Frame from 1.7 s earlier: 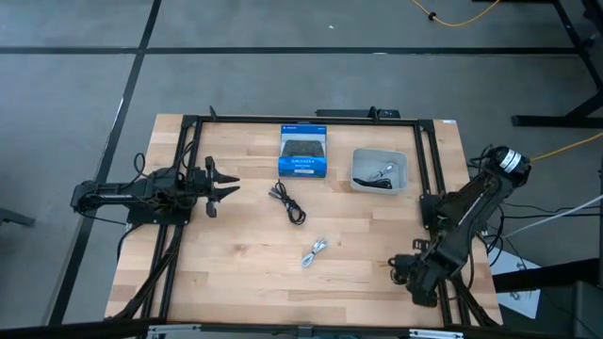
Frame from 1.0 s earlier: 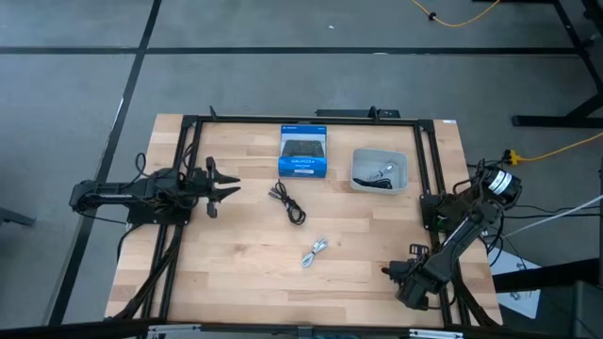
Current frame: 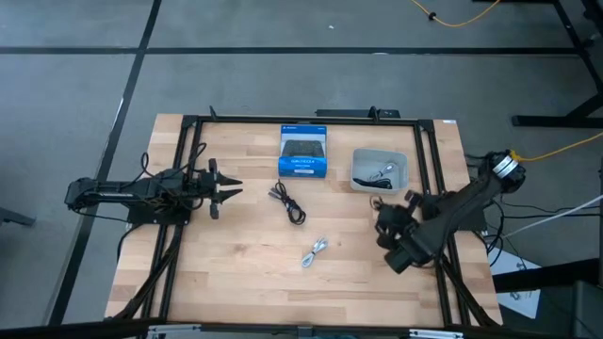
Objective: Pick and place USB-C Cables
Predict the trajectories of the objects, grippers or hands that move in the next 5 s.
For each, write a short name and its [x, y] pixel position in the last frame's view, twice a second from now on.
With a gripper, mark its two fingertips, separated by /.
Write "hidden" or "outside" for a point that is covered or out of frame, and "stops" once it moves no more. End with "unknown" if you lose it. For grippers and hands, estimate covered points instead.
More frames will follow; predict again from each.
small black coiled cable: [378, 205] hidden hidden hidden [373, 178] [373, 178] [373, 178] [373, 178] [373, 178] [373, 178] hidden
white coiled cable: [314, 252] [314, 252] [314, 252] [314, 252] [314, 252] [313, 251] [312, 250] [310, 245] [336, 207] [371, 175] hidden
robot's right gripper: [388, 208]/[389, 207] [386, 181]/[387, 180] [382, 176]/[387, 169] [378, 175]/[384, 168] [340, 212]/[341, 202] [322, 242]/[319, 231] [322, 253]/[318, 246] [319, 245]/[317, 240] [337, 211]/[337, 211] [389, 175]/[389, 175] [390, 172]/[394, 167]

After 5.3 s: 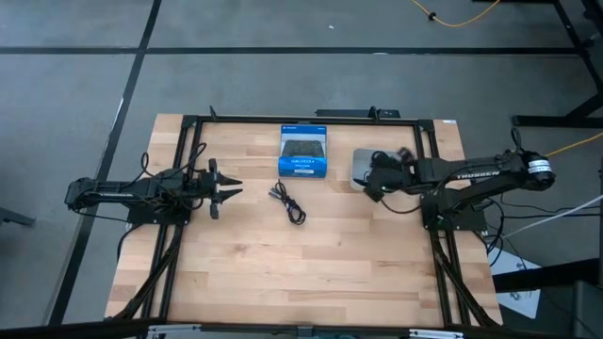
large black coiled cable: [288, 203] [288, 203] [288, 203] [288, 203] [291, 201] [299, 198] [346, 181] [373, 170] stops
robot's right gripper: [375, 172]/[380, 166] [324, 198]/[324, 191] [298, 212]/[298, 205] [294, 213]/[292, 207] [295, 215]/[294, 209] [295, 217]/[295, 217] [350, 181]/[350, 181] [385, 169]/[385, 169] [369, 168]/[371, 166] [362, 176]/[367, 171] [350, 196]/[353, 190]

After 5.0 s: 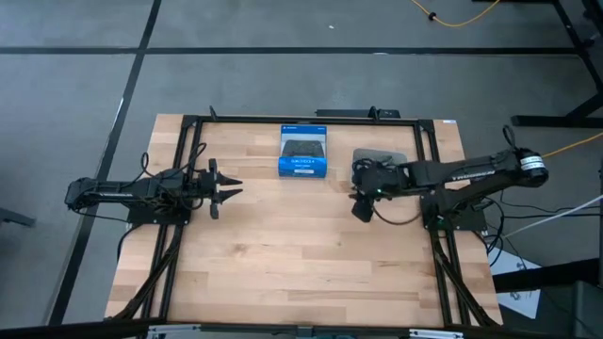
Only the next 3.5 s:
robot's right gripper: [350, 196]/[353, 190] [364, 219]/[362, 212] [379, 219]/[376, 211] [380, 209]/[378, 201] stops

